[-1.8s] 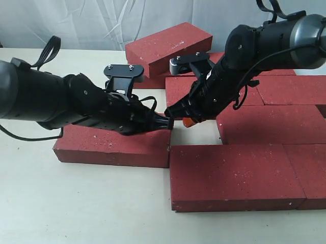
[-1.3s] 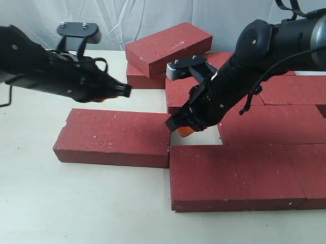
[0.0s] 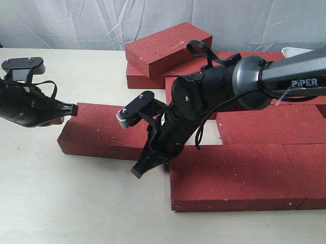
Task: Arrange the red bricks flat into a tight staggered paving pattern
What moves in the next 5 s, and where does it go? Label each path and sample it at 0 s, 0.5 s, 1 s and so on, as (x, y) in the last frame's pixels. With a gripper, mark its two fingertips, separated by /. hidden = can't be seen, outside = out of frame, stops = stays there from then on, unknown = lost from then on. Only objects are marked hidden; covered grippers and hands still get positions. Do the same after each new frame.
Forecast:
red brick: (116, 132) (116, 132) (116, 132) (119, 129) (122, 126) (122, 126) (122, 126) (122, 126) (122, 126) (124, 127) (138, 133)
robot's left gripper: (64, 120)/(64, 120) (62, 116)/(62, 116) (51, 120)/(52, 120) (65, 139)/(65, 139) (64, 140)/(64, 140) (53, 117)/(54, 117) (68, 126)/(68, 126) (70, 136)/(71, 136) (72, 141)/(72, 141) (74, 146)/(74, 146) (90, 160)/(90, 161)
robot's right gripper: (152, 161)/(152, 161) (149, 161)/(149, 161) (153, 164)/(153, 164) (158, 160)/(158, 160) (151, 141)/(151, 141) (155, 129)/(155, 129) (174, 119)/(174, 119) (179, 122)/(179, 122) (176, 128)/(176, 128) (177, 125)/(177, 125) (193, 117)/(193, 117)

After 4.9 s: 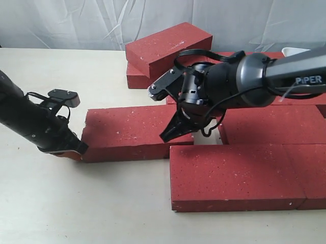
red brick: (138, 133) (142, 133) (145, 133) (144, 133) (148, 133) (159, 133) (170, 133) stops
red brick: (168, 49) (168, 49) (168, 49) (168, 49) (168, 49) (168, 49) (168, 49) (168, 49) (168, 49) (168, 49) (158, 50)
robot's left gripper: (87, 159)/(87, 159) (93, 160)/(94, 160) (88, 155)/(89, 155) (91, 136)/(91, 136) (102, 135)/(103, 135) (122, 129)/(122, 129) (122, 137)/(122, 137) (91, 116)/(91, 116) (81, 67)/(82, 67) (94, 42)/(94, 43) (101, 47)/(101, 46)
robot's right gripper: (190, 122)/(190, 122) (190, 106)/(190, 106) (179, 124)/(179, 124) (197, 100)/(197, 100) (214, 101)/(214, 101) (209, 105)/(209, 105) (208, 107)/(208, 107) (201, 93)/(201, 93) (206, 39)/(206, 39) (227, 35)/(227, 35) (219, 34)/(219, 34)

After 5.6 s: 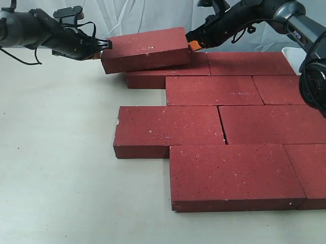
red brick: (146, 50) (134, 58) (122, 67) (117, 78) (115, 83) (115, 83) (102, 85) (90, 88) (83, 89) (87, 94) (101, 98)
robot's left gripper: (104, 56)/(104, 56) (104, 61)/(104, 61) (83, 72)/(83, 72) (71, 87)/(71, 87) (52, 87)/(52, 87) (57, 88)/(57, 88) (58, 85)/(58, 85) (50, 85)/(51, 85) (43, 83)/(43, 83) (43, 84)/(43, 84) (60, 100)/(60, 100)
robot's right gripper: (191, 47)/(191, 47) (179, 48)/(179, 48) (161, 61)/(161, 61) (123, 79)/(123, 79) (144, 66)/(144, 66) (167, 64)/(167, 64) (148, 85)/(148, 85) (152, 85)/(152, 85) (132, 86)/(132, 86) (144, 86)/(144, 86) (158, 66)/(158, 66)

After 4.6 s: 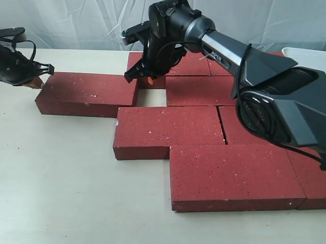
red brick: (88, 95) (104, 98) (119, 99) stops
robot's left gripper: (46, 87)/(46, 87) (66, 100)/(67, 100) (77, 100)/(78, 100) (78, 100)/(78, 100) (79, 100)/(79, 100) (77, 102)/(77, 102) (64, 98)/(64, 98) (65, 98)/(65, 98) (89, 121)/(89, 121) (115, 131)/(115, 131) (112, 126)/(112, 126)
robot's right gripper: (151, 81)/(151, 81) (158, 66)/(158, 66) (158, 66)/(158, 66) (157, 67)/(157, 67) (154, 69)/(154, 69) (153, 69)/(153, 69) (158, 63)/(158, 63) (206, 74)/(206, 74) (259, 93)/(259, 93) (258, 94)/(258, 94) (259, 91)/(259, 91)

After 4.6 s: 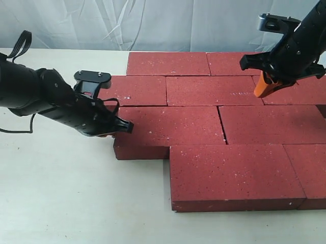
robot's left gripper: (117, 131)/(118, 132) (100, 124)/(101, 124) (67, 143)/(68, 143) (49, 114)/(49, 114) outside outside outside stops
robot's right gripper: (257, 94)/(257, 94) (263, 83)/(263, 83) (301, 81)/(301, 81) outside outside outside outside outside outside outside outside

